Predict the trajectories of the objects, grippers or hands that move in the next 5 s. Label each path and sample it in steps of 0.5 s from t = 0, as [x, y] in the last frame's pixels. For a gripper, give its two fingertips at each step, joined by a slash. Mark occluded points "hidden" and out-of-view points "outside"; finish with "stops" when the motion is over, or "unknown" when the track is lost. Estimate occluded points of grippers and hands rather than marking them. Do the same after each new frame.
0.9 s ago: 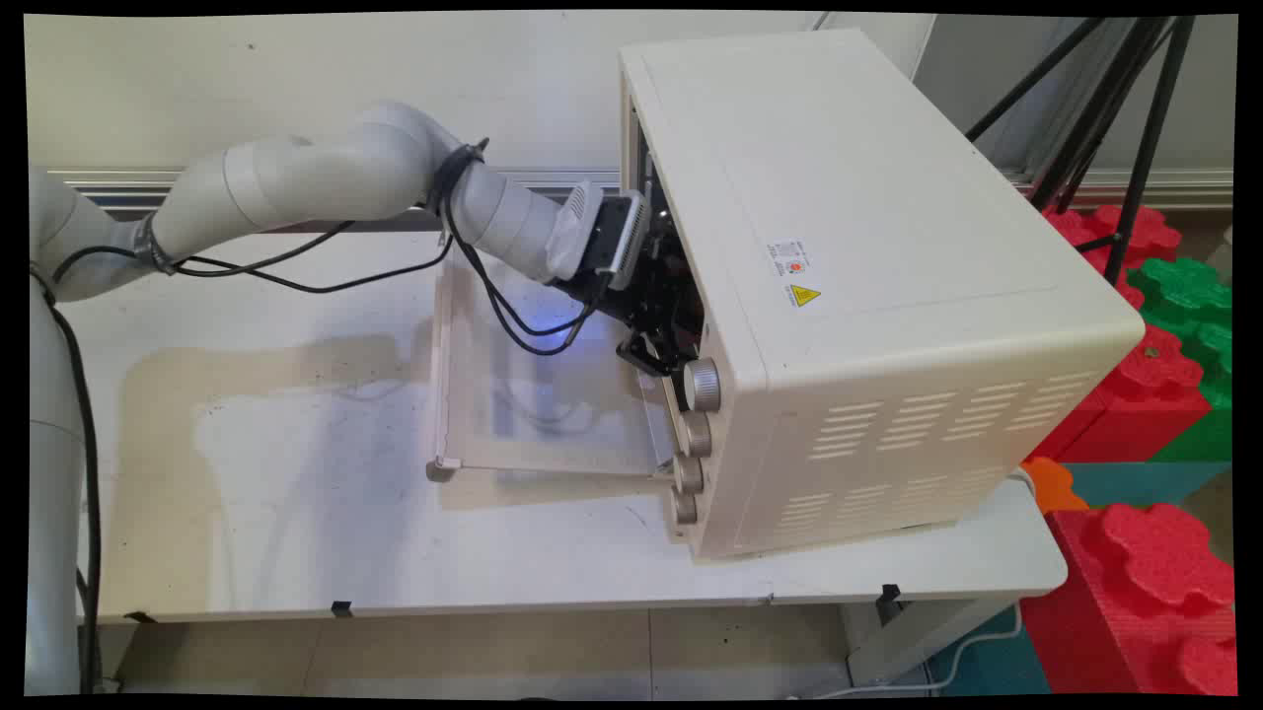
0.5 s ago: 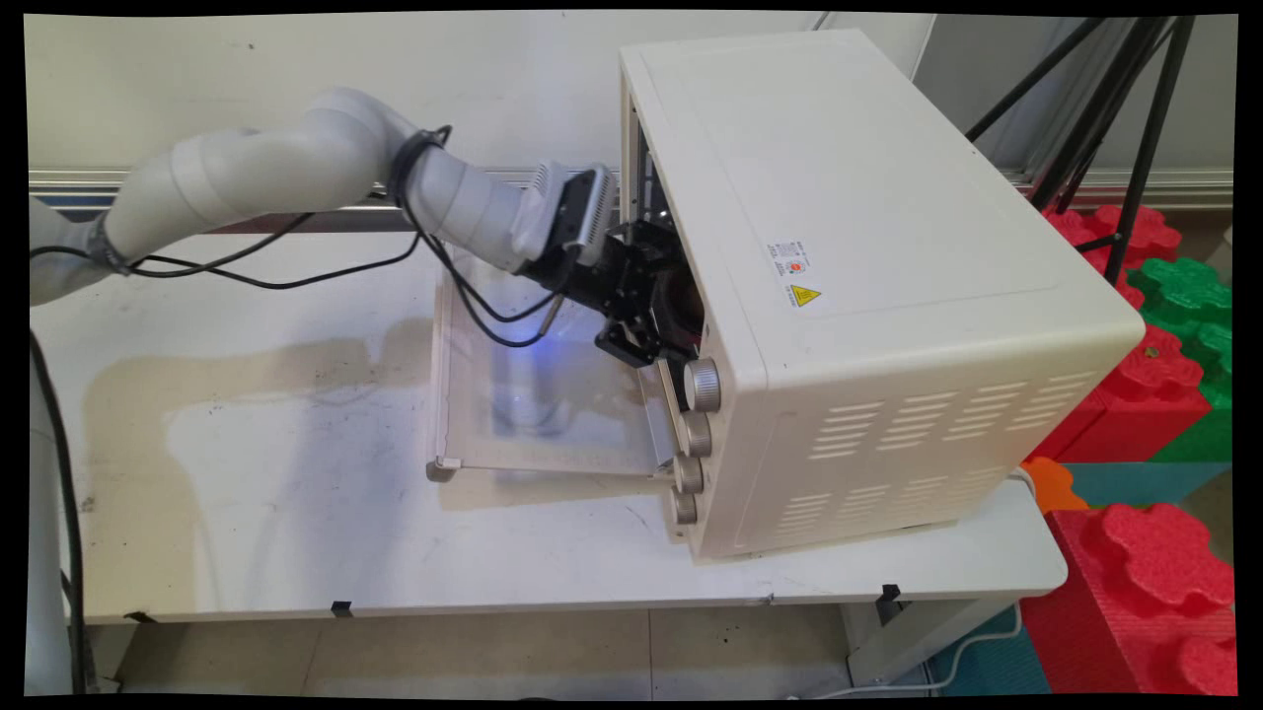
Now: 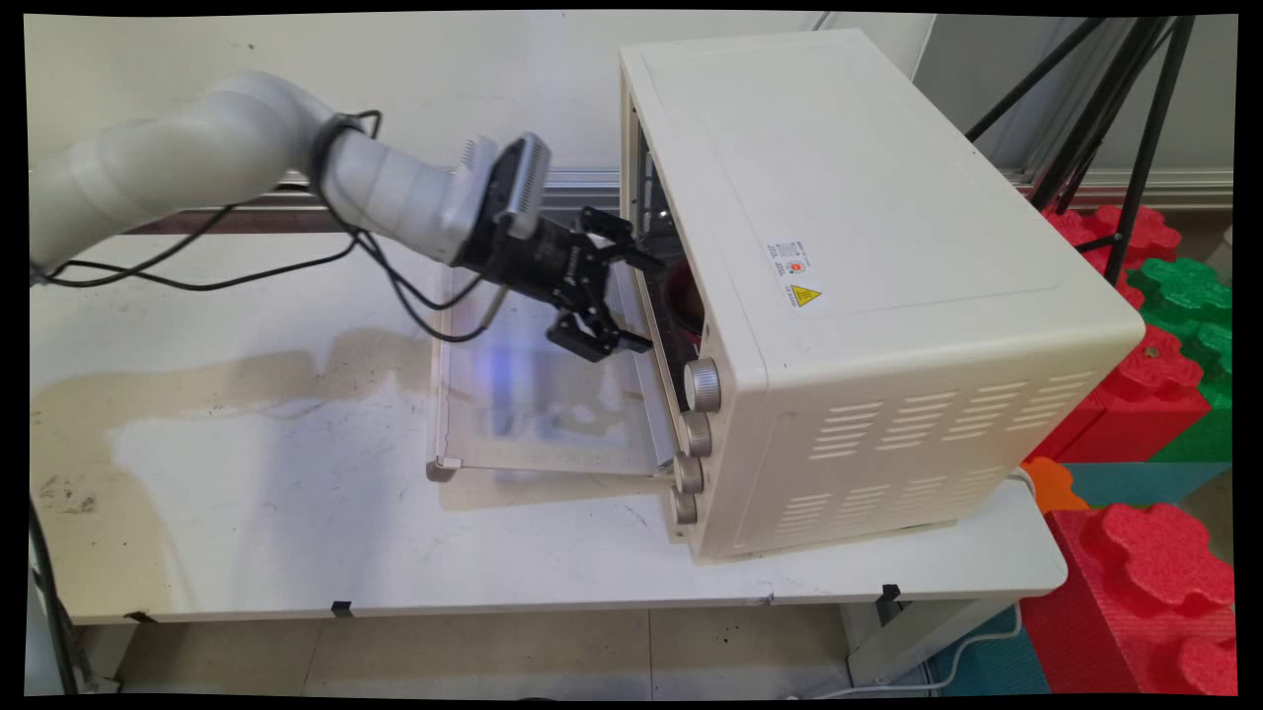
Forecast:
black two-finger gripper: [661, 268]/[649, 347] [600, 265]/[588, 345] [531, 262]/[518, 341] [468, 260]/[453, 338] [419, 260]/[402, 336] [389, 278]/[371, 352] [390, 312]/[374, 382] [405, 334]/[391, 400] [422, 356]/[415, 388] [437, 362]/[433, 374] [452, 354]/[448, 365]

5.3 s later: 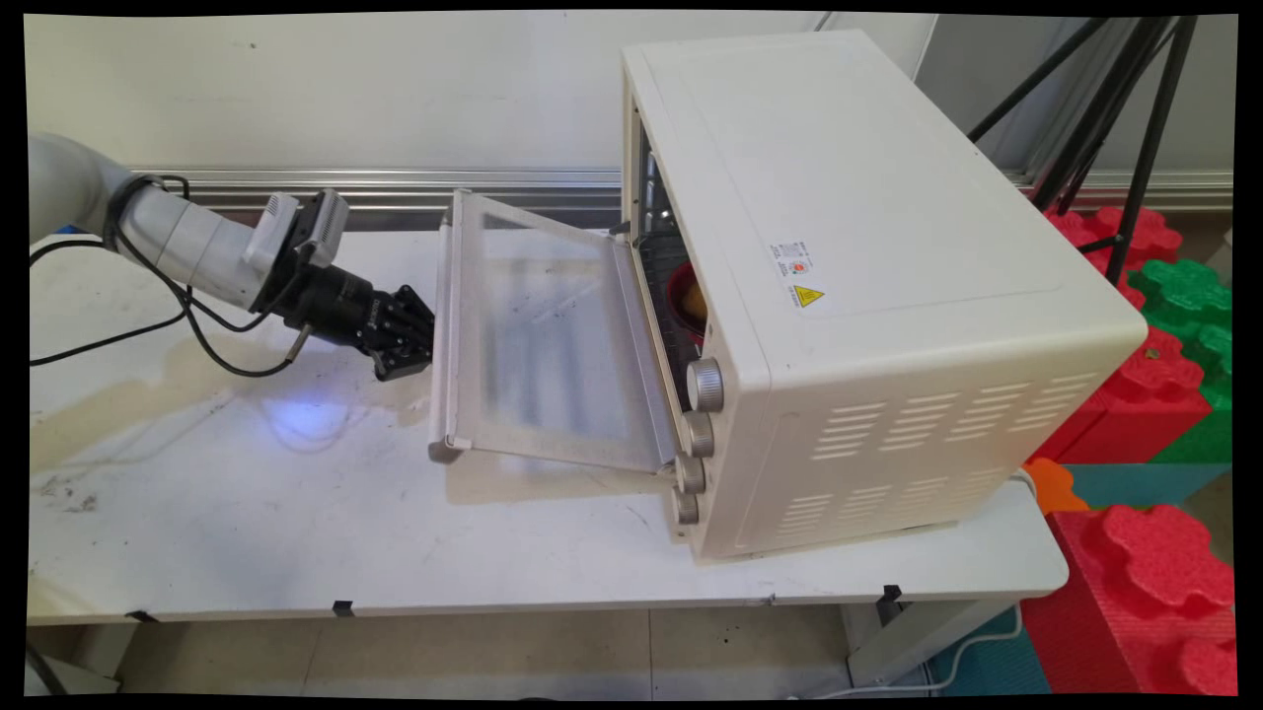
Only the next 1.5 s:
glass oven door: [547, 335] [569, 316] [592, 296] [610, 280]
black two-finger gripper: [460, 349]/[456, 361] [478, 305]/[474, 317] [496, 262]/[493, 274] [511, 227]/[507, 239]

